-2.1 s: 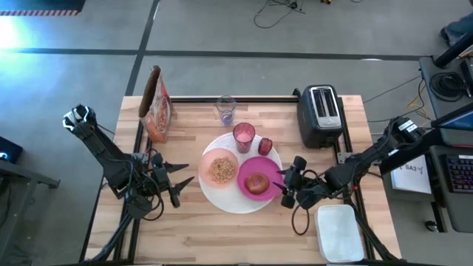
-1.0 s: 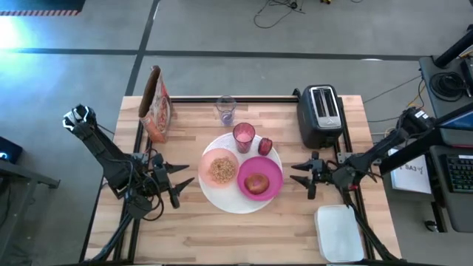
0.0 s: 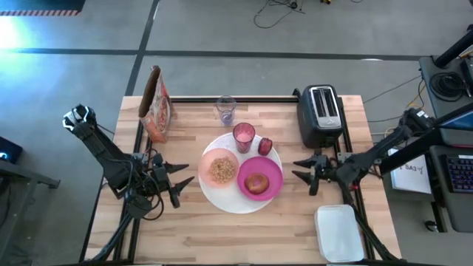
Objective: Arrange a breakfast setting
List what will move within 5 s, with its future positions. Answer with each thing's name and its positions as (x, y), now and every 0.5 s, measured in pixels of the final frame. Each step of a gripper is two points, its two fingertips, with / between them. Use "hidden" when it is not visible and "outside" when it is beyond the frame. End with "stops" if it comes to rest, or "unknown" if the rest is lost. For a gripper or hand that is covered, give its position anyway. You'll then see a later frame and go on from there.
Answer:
robot's left gripper: (189, 166)/(194, 176) (190, 167)/(194, 177) (190, 166)/(194, 177) (196, 151)/(201, 162) (209, 132)/(214, 142) (230, 111)/(235, 120) (235, 106)/(240, 114) (230, 101)/(236, 107) (231, 101)/(235, 106) (234, 104)/(237, 108) (235, 108)/(236, 108)
robot's right gripper: (293, 171)/(294, 164) (299, 152)/(300, 146) (306, 146)/(305, 141) stops

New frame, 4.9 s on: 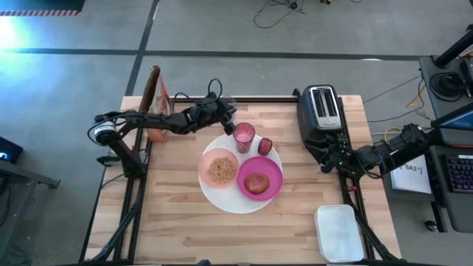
spoon with teal handle: hidden hidden hidden (221, 116) (210, 134) hidden hidden hidden hidden hidden hidden
robot's left gripper: (235, 108)/(236, 109) (235, 106)/(235, 106) (233, 101)/(233, 101) (226, 104)/(226, 104) (218, 131)/(218, 131) (198, 147)/(198, 147) (192, 166)/(192, 166) (196, 168)/(196, 168) (198, 170)/(198, 170) (195, 177)/(195, 177) (197, 178)/(197, 178)

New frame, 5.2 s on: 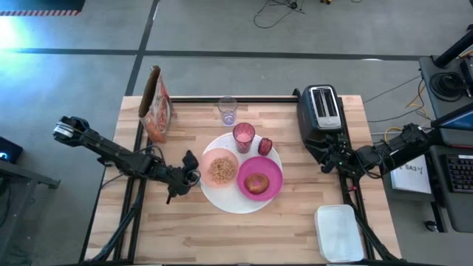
robot's left gripper: (199, 179)/(199, 179) (202, 182)/(202, 182) (201, 185)/(201, 186) (202, 185)/(200, 186) (199, 188)/(197, 190) (204, 181)/(203, 185) (206, 167)/(206, 171) (191, 172)/(190, 177) (180, 177)/(178, 182) (183, 172)/(182, 177) (184, 173)/(183, 177)

